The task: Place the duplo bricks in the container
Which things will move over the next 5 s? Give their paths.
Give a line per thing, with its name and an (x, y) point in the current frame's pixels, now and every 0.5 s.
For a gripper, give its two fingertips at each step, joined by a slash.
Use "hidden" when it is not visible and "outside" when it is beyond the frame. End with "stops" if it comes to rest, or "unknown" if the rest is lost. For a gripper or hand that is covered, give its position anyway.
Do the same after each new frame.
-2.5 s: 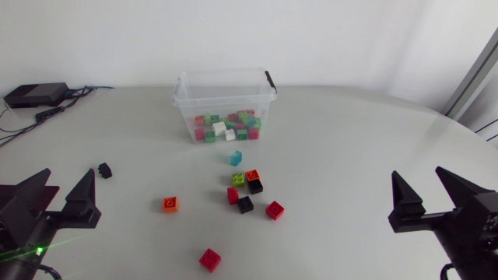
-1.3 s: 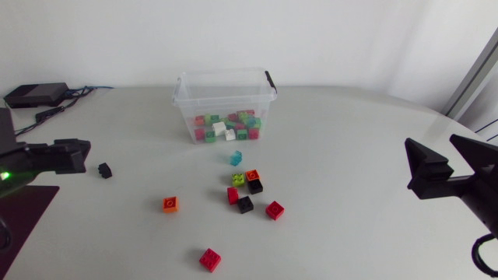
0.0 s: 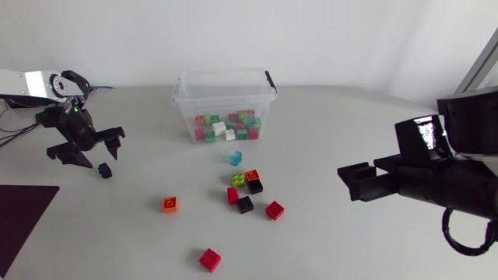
black duplo brick: (105, 170) (105, 170) (105, 170) (105, 171) (106, 173) (108, 145) (138, 117) (158, 91) (176, 81) (192, 79) (204, 111)
red duplo brick: (275, 210) (275, 210) (275, 210) (275, 210) (275, 210) (275, 210) (275, 210) hidden (279, 210) (285, 199) (276, 144)
robot's left gripper: (94, 169)/(119, 161) (96, 178)/(116, 171) (98, 179)/(117, 171) (102, 174)/(114, 169) (104, 174)/(112, 170) (108, 146)/(117, 143) (138, 115)/(146, 114) (158, 88)/(166, 88) (176, 79)/(184, 79) (191, 77)/(199, 77) (182, 81)/(207, 82)
robot's right gripper: (335, 176)/(373, 167) (324, 179)/(360, 168) (323, 179)/(359, 167) (322, 179)/(358, 166) (317, 188)/(351, 172) (287, 213)/(312, 190) (275, 225)/(295, 201) (269, 222)/(286, 203) (272, 215)/(280, 206) (276, 203)/(284, 194) (266, 154)/(275, 147)

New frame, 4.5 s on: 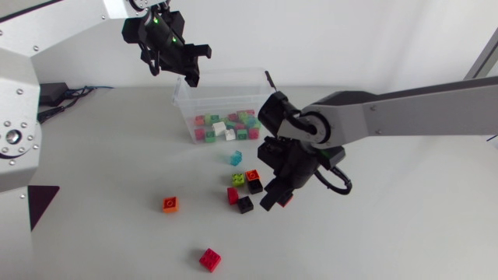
black duplo brick: (192, 79) (204, 111) (209, 124) stops
red duplo brick: (285, 199) (276, 144) (266, 111) (256, 93) (254, 88) (253, 82) (257, 116) (250, 132) (250, 132) hidden hidden
orange duplo brick: (170, 205) (170, 205) (170, 205) (170, 205) (170, 205) (170, 205) (170, 205) (171, 204) (171, 198) (167, 174) (165, 136)
robot's left gripper: (191, 77)/(199, 77) (182, 81)/(207, 82) (150, 96)/(177, 107) (146, 138)/(161, 163) (150, 165)/(155, 196) (158, 179)/(158, 211) (169, 188)/(166, 220) (174, 195)/(172, 218) (175, 200)/(174, 211) (168, 182)/(169, 193) (166, 134)/(171, 143)
robot's right gripper: (276, 203)/(284, 194) (266, 154)/(275, 147) (258, 108)/(268, 103) (247, 96)/(257, 91) (247, 85)/(256, 81) (244, 83)/(253, 79) (241, 81)/(265, 72) (259, 94)/(289, 80) (254, 159)/(282, 137) (240, 221)/(265, 191) (214, 259)/(238, 223)

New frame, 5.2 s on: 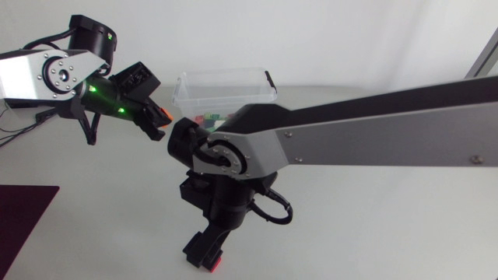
orange duplo brick: (164, 117) (175, 92) (182, 83) (187, 80) (191, 78) hidden hidden (206, 128) stops
red duplo brick: (210, 260) (210, 260) (210, 260) (210, 260) (215, 248) (229, 204) (246, 142) (262, 81) (255, 74) (251, 63) (247, 61)
robot's left gripper: (164, 116)/(171, 124) (172, 91)/(180, 97) (179, 83)/(187, 88) (183, 79)/(191, 83) (194, 79)/(202, 83) (181, 65)/(206, 75) (168, 77)/(196, 93) (194, 129)/(213, 154) (202, 155)/(216, 180) stops
robot's right gripper: (206, 266)/(231, 230) (201, 277)/(226, 244) (205, 273)/(226, 244) (207, 277)/(224, 254) (213, 272)/(222, 259) (235, 207)/(246, 199) (263, 127)/(274, 123) (255, 89)/(266, 86) (248, 82)/(259, 80) (245, 70)/(256, 68) (241, 69)/(251, 67)

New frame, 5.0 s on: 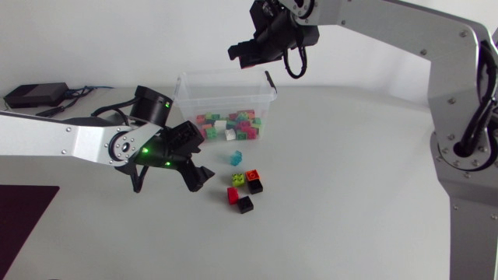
red duplo brick: (247, 61) (250, 83) (252, 105) (254, 112) (254, 112) (254, 112) (254, 112) (254, 112) hidden hidden hidden
red duplo brick: (233, 195) (233, 195) (233, 195) (233, 195) (233, 195) (233, 195) (233, 195) (230, 189) (216, 162) (202, 135) (196, 113)
robot's left gripper: (200, 154)/(214, 179) (200, 155)/(214, 180) (199, 157)/(213, 183) (207, 163)/(219, 191) (218, 180)/(226, 209) (227, 182)/(233, 209) (231, 188)/(235, 204) (227, 194)/(229, 203) (210, 166)/(214, 175) (195, 138)/(201, 145) (191, 111)/(199, 116)
robot's right gripper: (241, 69)/(251, 67) (243, 69)/(253, 67) (241, 77)/(256, 74) (245, 73)/(273, 67) (260, 99)/(290, 90) (258, 125)/(288, 113) (251, 151)/(281, 134) (254, 196)/(282, 180) (238, 221)/(266, 203) (235, 216)/(260, 200) (238, 211)/(256, 200)

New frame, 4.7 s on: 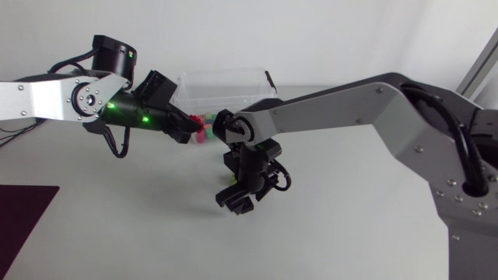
red duplo brick: (196, 124) (196, 105) (195, 87) (198, 90) (203, 107) (208, 124) stops
black duplo brick: (245, 205) (250, 195) (255, 184) (257, 165) (258, 140) (259, 114) (254, 92) (251, 82) (249, 99) (250, 111) (254, 116)
robot's left gripper: (194, 125)/(201, 131) (190, 106)/(197, 111) (190, 81)/(199, 84) (197, 80)/(206, 83) (196, 71)/(215, 77) (186, 84)/(212, 95) (198, 127)/(219, 146) (203, 145)/(219, 168) (210, 164)/(223, 190) (218, 174)/(227, 202) (229, 169)/(235, 196)
robot's right gripper: (237, 217)/(260, 203) (242, 209)/(255, 202) (248, 204)/(258, 198) (255, 176)/(265, 171) (262, 157)/(273, 154) (252, 116)/(263, 114) (248, 93)/(258, 91) (244, 85)/(254, 84) (243, 78)/(254, 76) (241, 88)/(267, 83) (253, 85)/(283, 80)

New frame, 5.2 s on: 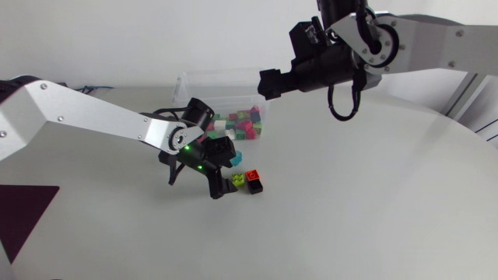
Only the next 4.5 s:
lime green duplo brick: (238, 180) (238, 180) (240, 180) (227, 159) (214, 137) (210, 113) (210, 88) (210, 68) hidden (220, 136)
black duplo brick: (255, 186) (255, 186) (255, 186) (255, 186) (255, 186) (258, 179) (262, 168) (266, 154) (267, 130) (263, 102)
robot's left gripper: (232, 169)/(237, 195) (235, 172)/(239, 193) (238, 182)/(240, 190) (225, 169)/(227, 178) (210, 137)/(214, 146) (203, 109)/(209, 115) (200, 75)/(208, 80) (208, 74)/(216, 77) (212, 74)/(219, 77) (203, 75)/(225, 83)
robot's right gripper: (256, 95)/(287, 89) (260, 123)/(290, 116) (257, 169)/(285, 157) (245, 190)/(271, 177) (245, 194)/(265, 183) (252, 194)/(263, 189) (254, 183)/(264, 178) (264, 163)/(274, 159) (264, 138)/(275, 135) (260, 104)/(271, 102)

